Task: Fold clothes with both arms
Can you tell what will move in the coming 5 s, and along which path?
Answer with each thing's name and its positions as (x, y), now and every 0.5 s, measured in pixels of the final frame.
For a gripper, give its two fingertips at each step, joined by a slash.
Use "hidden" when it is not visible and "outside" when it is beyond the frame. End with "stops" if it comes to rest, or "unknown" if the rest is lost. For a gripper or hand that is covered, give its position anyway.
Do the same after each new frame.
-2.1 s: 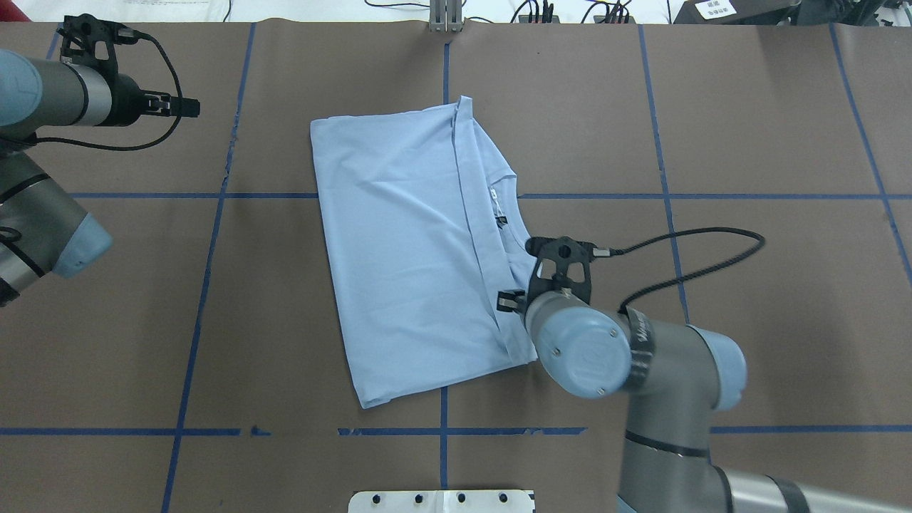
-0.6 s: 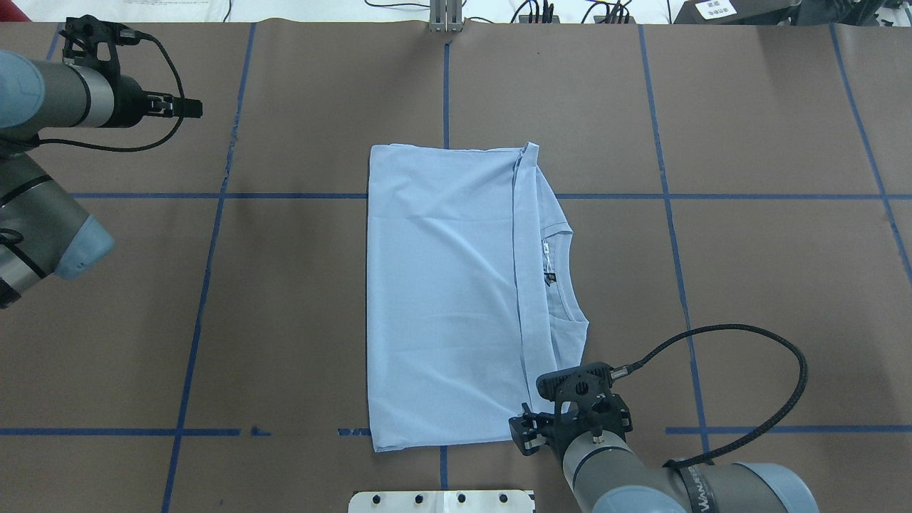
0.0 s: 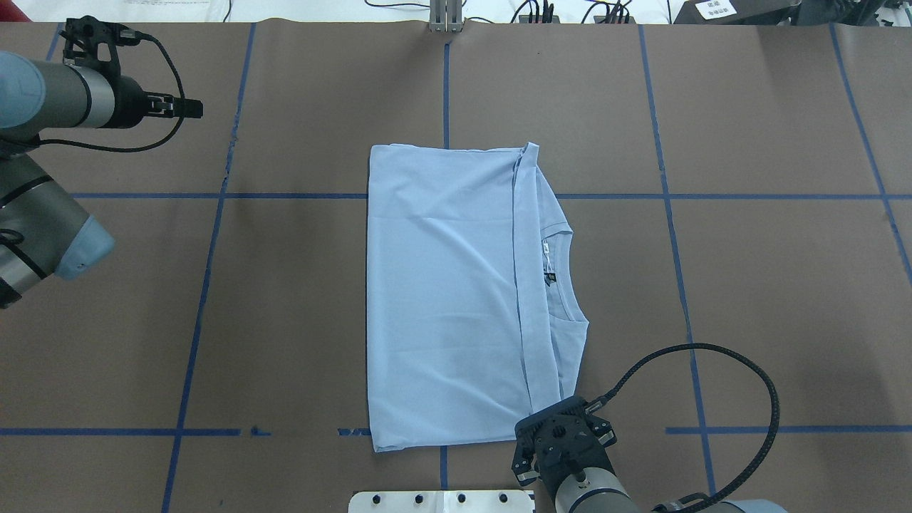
robot's right gripper: (528, 429)/(562, 413) (535, 428)/(552, 419) (534, 431)/(550, 422) (534, 434)/(550, 424) (533, 436)/(549, 427) (538, 432)/(543, 429) (541, 413)/(541, 413) (586, 414)/(586, 414) (589, 446)/(589, 446) (569, 443)/(592, 441) (526, 376)/(585, 369)

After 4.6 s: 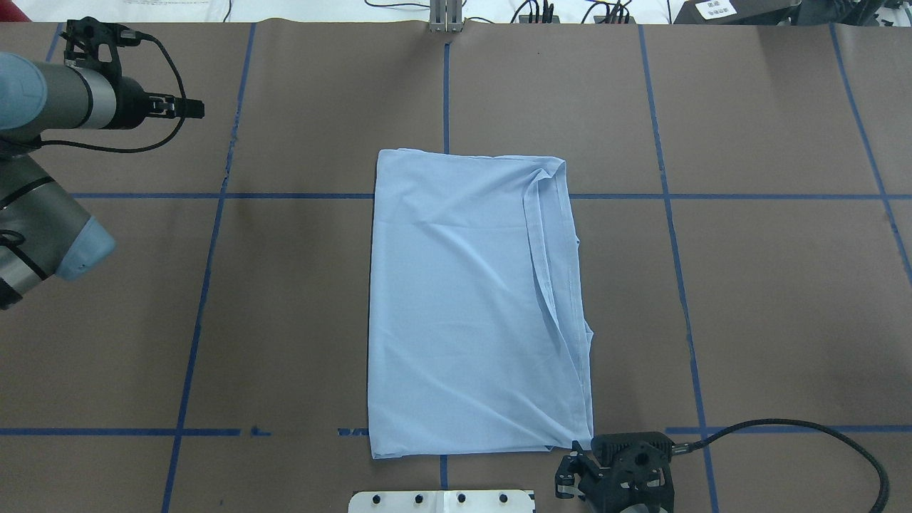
robot's left gripper: (150, 103)/(200, 108) (166, 113)/(214, 116) (172, 119)/(220, 120) (172, 119)/(220, 121) (173, 120)/(220, 121) (173, 120)/(221, 121) (196, 137)/(243, 135) (220, 231)/(265, 223) (283, 316)/(313, 302) (323, 385)/(348, 371) (358, 437)/(386, 424)
robot's right gripper: (560, 432)/(594, 430) (521, 353)/(579, 345) (531, 302)/(583, 287) (538, 305)/(589, 289) (553, 299)/(602, 280) (585, 285)/(634, 264) (561, 280)/(613, 266) (556, 296)/(608, 303) (538, 320)/(586, 337) stops

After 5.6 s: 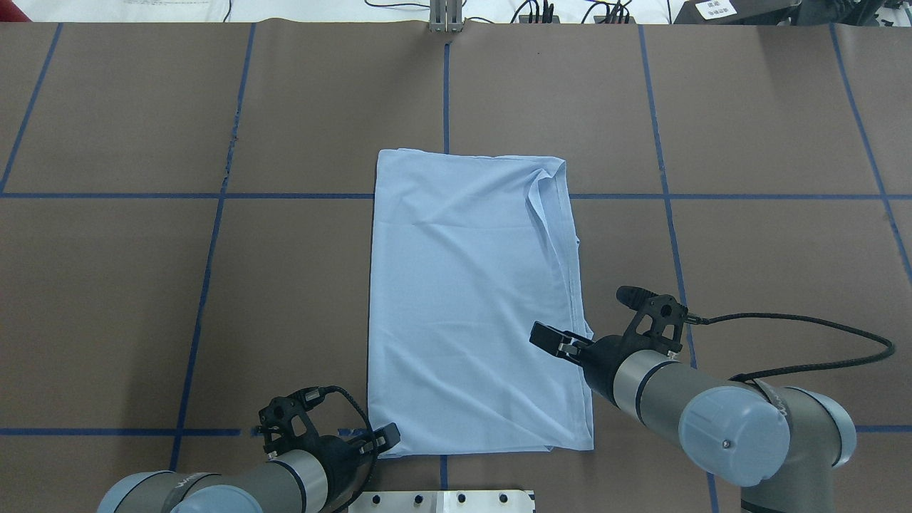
light blue shirt: (477, 304) (477, 304) (477, 304) (477, 304) (477, 304) (477, 304) (477, 304) (477, 304) (474, 307) (461, 327) (448, 346)
robot's left gripper: (367, 443)/(395, 431) (373, 444)/(395, 434) (385, 439)/(387, 438) (386, 439)/(387, 438) (385, 439)/(387, 438) (384, 439)/(386, 438) (384, 439)/(386, 438) (384, 439)/(386, 438) (384, 437)/(386, 437) (359, 451)/(361, 449) (332, 454)/(335, 453)
robot's right gripper: (535, 329)/(583, 346) (534, 332)/(583, 349) (529, 343)/(575, 363) (514, 379)/(558, 403) (523, 399)/(562, 423) (526, 405)/(567, 429) (523, 408)/(561, 431) (520, 410)/(541, 424) (524, 411)/(528, 414) (522, 407)/(526, 411) (520, 419)/(525, 422)

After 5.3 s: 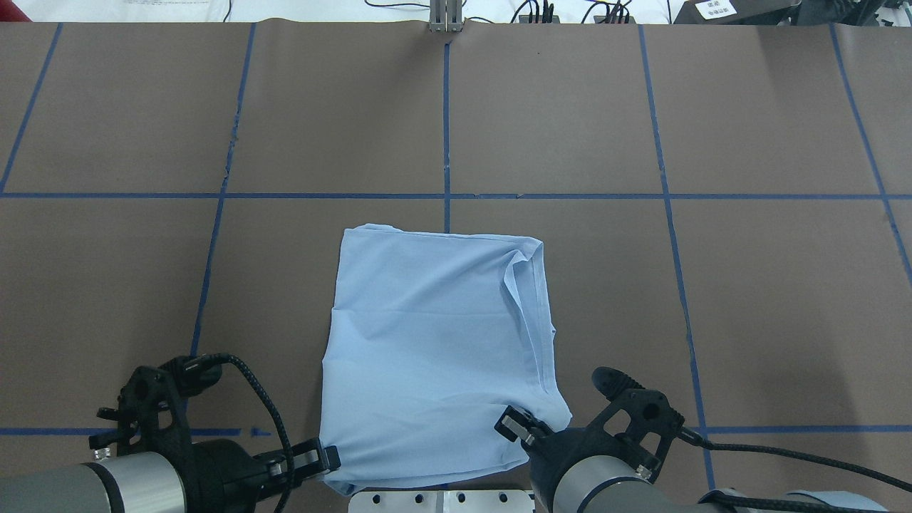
light blue shirt: (440, 359) (440, 318) (440, 307) (440, 304) stops
robot's left gripper: (338, 395)/(341, 394) (345, 308)/(348, 307) (347, 262)/(349, 262) (353, 247)/(355, 246) (350, 243)/(352, 242) (347, 239)/(364, 237) (326, 232)/(379, 226) stops
robot's right gripper: (505, 382)/(509, 385) (491, 320)/(495, 323) (483, 289)/(487, 292) (488, 279)/(492, 282) (491, 268)/(494, 270) (481, 255)/(501, 265) (445, 255)/(497, 270) (438, 288)/(492, 290) (445, 293)/(497, 289) (468, 257)/(519, 253) (511, 185)/(562, 181)

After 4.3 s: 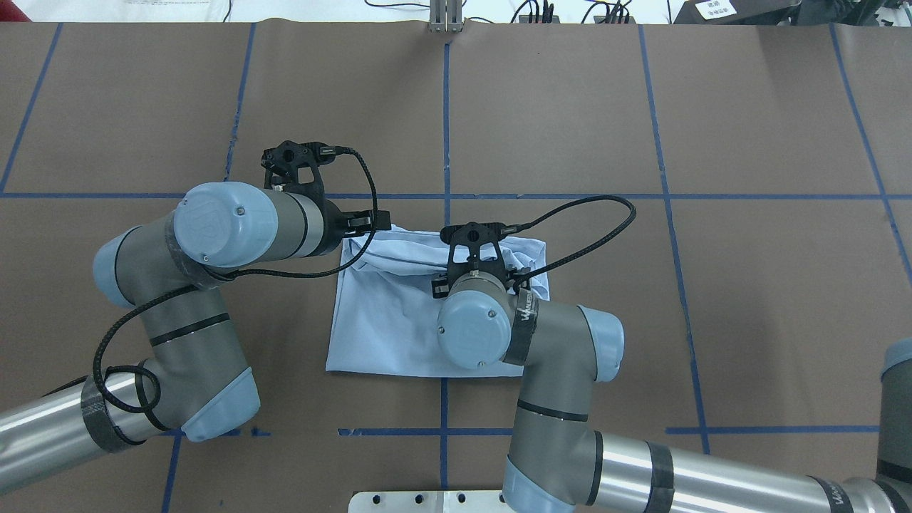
robot's left gripper: (326, 230)/(379, 224) (326, 230)/(379, 224) (326, 232)/(379, 226) (329, 251)/(381, 246) (331, 270)/(381, 266) (333, 256)/(383, 251) (315, 204)/(364, 198) (309, 177)/(358, 171) stops
robot's right gripper: (456, 275)/(507, 271) (503, 206)/(553, 200) (505, 168)/(557, 166) (498, 174)/(549, 172) (498, 175)/(549, 173) (499, 175)/(550, 174) (499, 176)/(551, 174) (482, 183)/(534, 182) (472, 225)/(508, 227) (483, 228)/(508, 230) (491, 222)/(510, 223)

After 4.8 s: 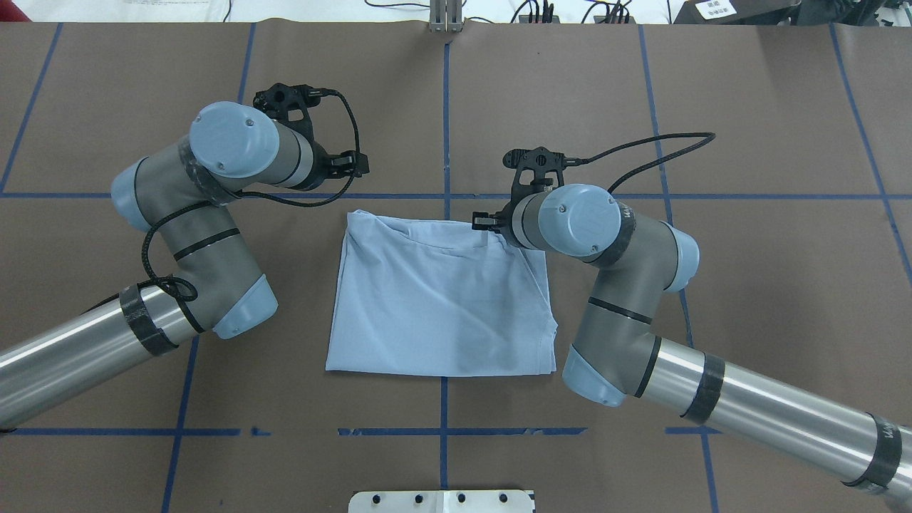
light blue shirt: (442, 299) (442, 299) (442, 299) (442, 299) (448, 293) (455, 286) (462, 279) stops
robot's left gripper: (306, 178)/(356, 171) (306, 179)/(356, 172) (306, 179)/(356, 172) (306, 179)/(355, 172) (307, 178)/(357, 171) (308, 178)/(357, 171) (308, 179)/(358, 172) (330, 204)/(379, 196) (341, 228)/(390, 222) (338, 228)/(386, 222) (330, 223)/(378, 216)
robot's right gripper: (486, 224)/(508, 225) (500, 225)/(519, 226) (499, 231)/(517, 231) (500, 234)/(514, 235) (510, 228)/(511, 228) (523, 212)/(524, 212) (531, 206)/(533, 207) (542, 171)/(577, 168) (548, 160)/(598, 154) stops

